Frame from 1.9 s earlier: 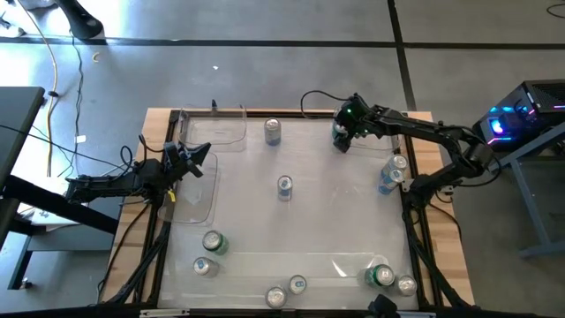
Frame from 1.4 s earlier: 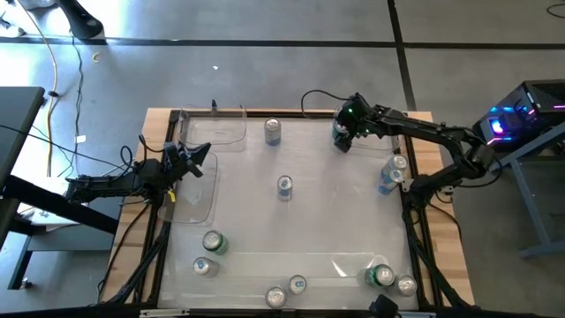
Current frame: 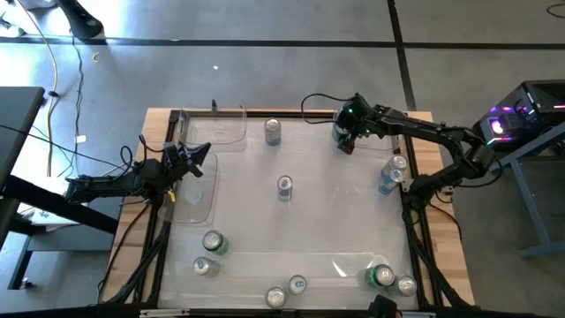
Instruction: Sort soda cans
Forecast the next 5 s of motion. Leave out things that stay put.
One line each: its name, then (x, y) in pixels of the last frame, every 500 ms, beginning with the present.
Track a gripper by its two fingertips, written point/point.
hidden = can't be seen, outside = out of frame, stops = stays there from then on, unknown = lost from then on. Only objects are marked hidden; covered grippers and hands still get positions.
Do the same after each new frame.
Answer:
robot's right gripper: (339, 139)/(347, 124) (339, 139)/(347, 123) (336, 138)/(344, 122) (343, 129)/(353, 112) (344, 181)/(351, 161) (355, 221)/(365, 201) (337, 226)/(346, 207) (362, 260)/(377, 241) (382, 270)/(399, 252) (379, 273)/(392, 252) (378, 279)/(389, 257)

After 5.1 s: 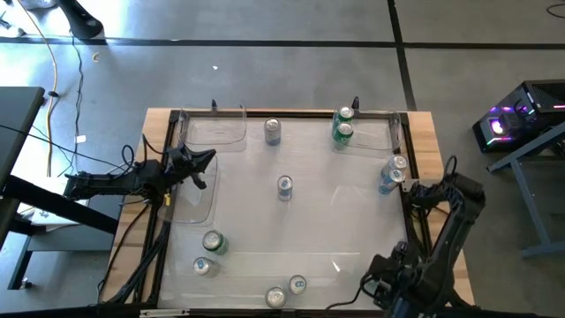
green soda can: hidden hidden hidden hidden hidden hidden (380, 275) hidden (359, 135) (364, 123) (366, 117)
robot's right gripper: (379, 283)/(389, 261) (381, 282)/(391, 260) (379, 283)/(387, 261) (373, 281)/(379, 258) (371, 280)/(377, 257) (377, 280)/(385, 258) (381, 279)/(387, 260) (367, 266)/(373, 247) (347, 181)/(353, 163) (370, 119)/(380, 106) (371, 121)/(379, 110)

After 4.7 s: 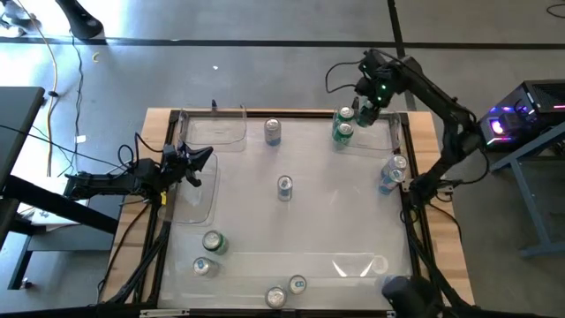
robot's right gripper: (366, 117)/(375, 105) (367, 121)/(375, 110) (365, 127)/(373, 116) (363, 129)/(371, 117) (361, 128)/(369, 115) (360, 127)/(369, 115) (362, 132)/(371, 119) (361, 131)/(370, 118) (359, 127)/(367, 115) stops

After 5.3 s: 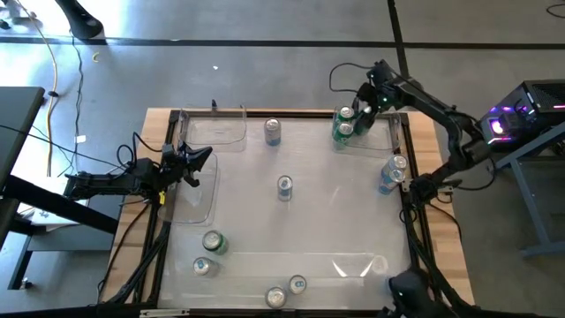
robot's left gripper: (212, 149)/(212, 149) (212, 149)/(212, 149) (210, 150)/(210, 151) (237, 174)/(237, 175) (241, 215)/(239, 229) (221, 233)/(218, 251) (210, 228)/(215, 245) (199, 226)/(211, 239) (194, 231)/(209, 241) (199, 230)/(213, 241) (217, 232)/(228, 246)
robot's right gripper: (362, 117)/(373, 102) (360, 112)/(372, 96) (331, 142)/(338, 121) (315, 188)/(318, 166) (316, 180)/(325, 161) (316, 183)/(324, 162) (316, 185)/(323, 164) (315, 192)/(320, 169) stops

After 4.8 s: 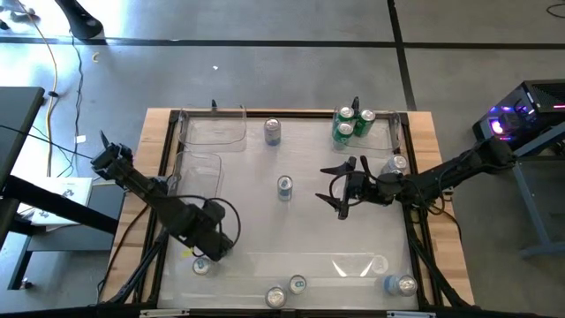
robot's left gripper: (206, 229)/(220, 240) (222, 229)/(225, 248) (222, 229)/(221, 249) (223, 231)/(222, 252) (219, 233)/(218, 253) (234, 226)/(233, 245) (278, 212)/(274, 231) (304, 201)/(298, 218) (311, 200)/(304, 220) (305, 197)/(299, 219) (275, 165)/(280, 189)
robot's right gripper: (315, 193)/(320, 171) (315, 193)/(320, 171) (315, 194)/(320, 172) (315, 194)/(320, 172) (315, 194)/(320, 172) (316, 192)/(320, 170) (335, 185)/(338, 166) (338, 189)/(342, 173) (338, 189)/(343, 173) (329, 202)/(332, 182) (317, 224)/(314, 201)

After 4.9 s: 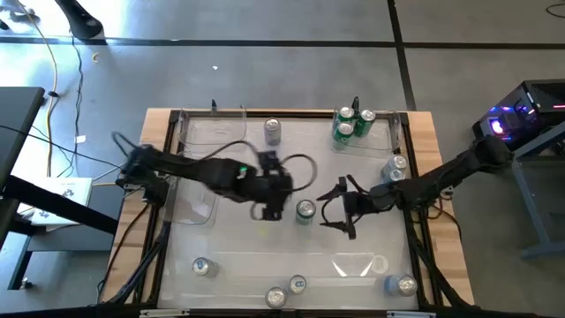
green soda can: (305, 212) hidden hidden hidden hidden hidden (364, 136) (362, 132) (360, 135) stops
robot's left gripper: (284, 168)/(287, 192) (248, 165)/(256, 187) (236, 174)/(245, 195) (234, 175)/(244, 196) (235, 176)/(244, 196) (235, 177)/(245, 197) (235, 177)/(245, 197) stops
robot's right gripper: (319, 224)/(316, 201) (308, 216)/(309, 193) (301, 221)/(305, 199) (300, 215)/(304, 194) (301, 221)/(304, 201) (313, 205)/(319, 189) (368, 129)/(385, 120) (362, 131)/(377, 124) (355, 136)/(369, 130) (351, 140)/(368, 132) (357, 127)/(376, 118)

